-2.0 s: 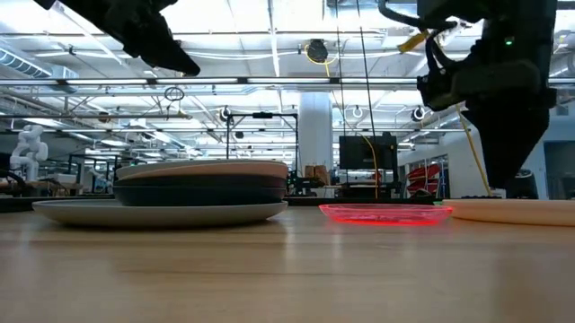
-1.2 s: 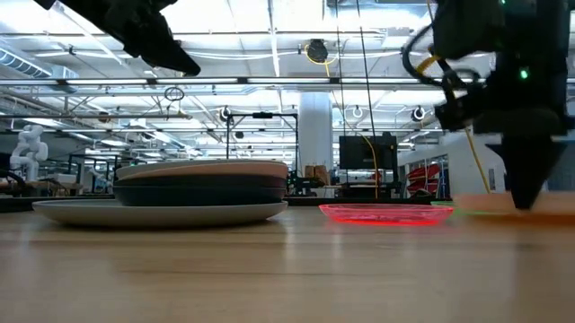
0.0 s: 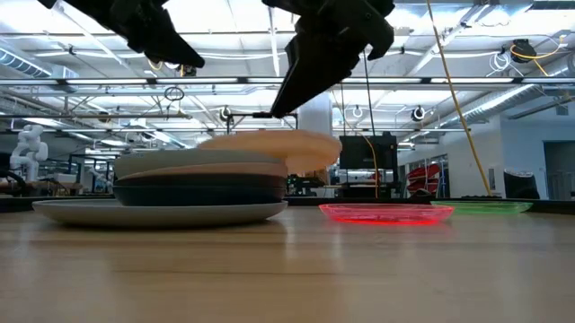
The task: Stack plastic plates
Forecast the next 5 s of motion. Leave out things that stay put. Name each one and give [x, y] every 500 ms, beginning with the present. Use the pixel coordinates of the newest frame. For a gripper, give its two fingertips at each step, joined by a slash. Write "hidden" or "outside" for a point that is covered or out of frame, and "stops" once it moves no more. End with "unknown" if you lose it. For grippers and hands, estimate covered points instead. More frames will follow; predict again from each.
peach plastic plate: [270, 153] [307, 189] [321, 199] [323, 202] [323, 204] [304, 151] [262, 115] [229, 160] hidden hidden hidden
robot's left gripper: [204, 64]/[204, 63] [204, 65]/[203, 64] [201, 67]/[201, 66] [198, 71]/[198, 71] [198, 71]/[198, 70] [201, 67]/[200, 66] [210, 50]/[209, 49] [211, 42]/[211, 41] [209, 48]/[208, 47] stops
robot's right gripper: [278, 116]/[277, 115] [278, 110]/[282, 105] [306, 150]/[311, 151] [350, 186]/[361, 187] [351, 202]/[361, 204] [337, 169]/[338, 169] [302, 133]/[302, 133] [281, 136]/[288, 142] [315, 125]/[321, 134] [420, 173]/[411, 173] [428, 227]/[421, 221]

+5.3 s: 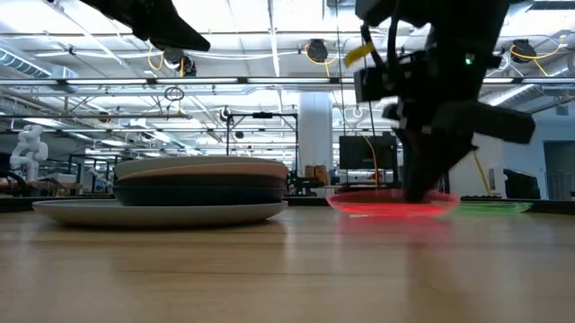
translucent green plate: [482, 207] [482, 207] [482, 207] [482, 207] [482, 207] [482, 207] [482, 207] [464, 207] [382, 173] [271, 150] hidden
robot's left gripper: [209, 47]/[209, 46] [203, 25]/[202, 24] outside [184, 1]/outside stops
robot's right gripper: [412, 201]/[412, 201] [312, 108]/[312, 108] [254, 118]/[253, 116] [287, 137]/[286, 133] [386, 145]/[389, 142] [447, 190]/[454, 187] [434, 198]/[442, 196] [433, 204]/[435, 203] [370, 167]/[370, 167] [265, 116]/[265, 116] [240, 136]/[239, 134]

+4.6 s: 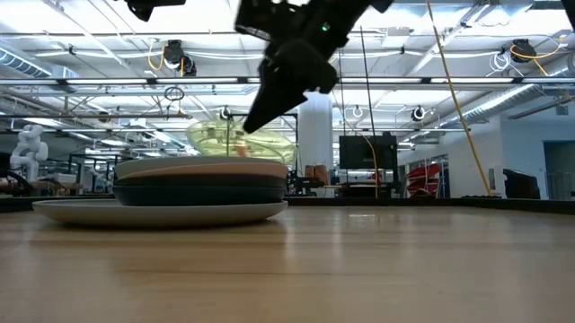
translucent blue plate: hidden hidden hidden hidden hidden hidden hidden [125, 199] [135, 185] [183, 127] [186, 140]
robot's left gripper: [184, 0]/outside [184, 2]/outside [170, 72]/[171, 72] [152, 171]/[154, 171] [155, 181]/[159, 182] [151, 188]/[159, 191] [156, 203]/[163, 207] [159, 205]/[161, 207] [153, 187]/[153, 187] [191, 120]/[191, 120] [187, 72]/[187, 72]
robot's right gripper: [251, 129]/[251, 129] [245, 139]/[244, 137] [323, 142]/[318, 140] [325, 95]/[322, 96] [330, 92]/[328, 93] [332, 95]/[329, 96] stops

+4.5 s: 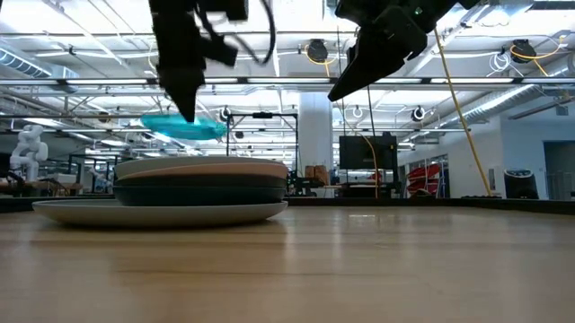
translucent blue plate: [183, 127] [186, 139] [189, 151] hidden hidden hidden hidden hidden hidden hidden hidden
robot's left gripper: [190, 124]/[190, 124] [186, 74]/[186, 74] [193, 66]/[190, 64] [198, 66]/[194, 66] [177, 88]/[172, 88] [151, 48]/[147, 45] [124, 53]/[121, 50] [131, 68]/[127, 64] [142, 83]/[141, 81] stops
robot's right gripper: [333, 96]/[330, 97] [333, 97]/[331, 98] [333, 97]/[331, 97] [333, 97]/[331, 97] [347, 86]/[340, 87] [413, 20]/[403, 26] [470, 21]/[456, 29] [468, 56]/[455, 64] [457, 83]/[447, 87] stops

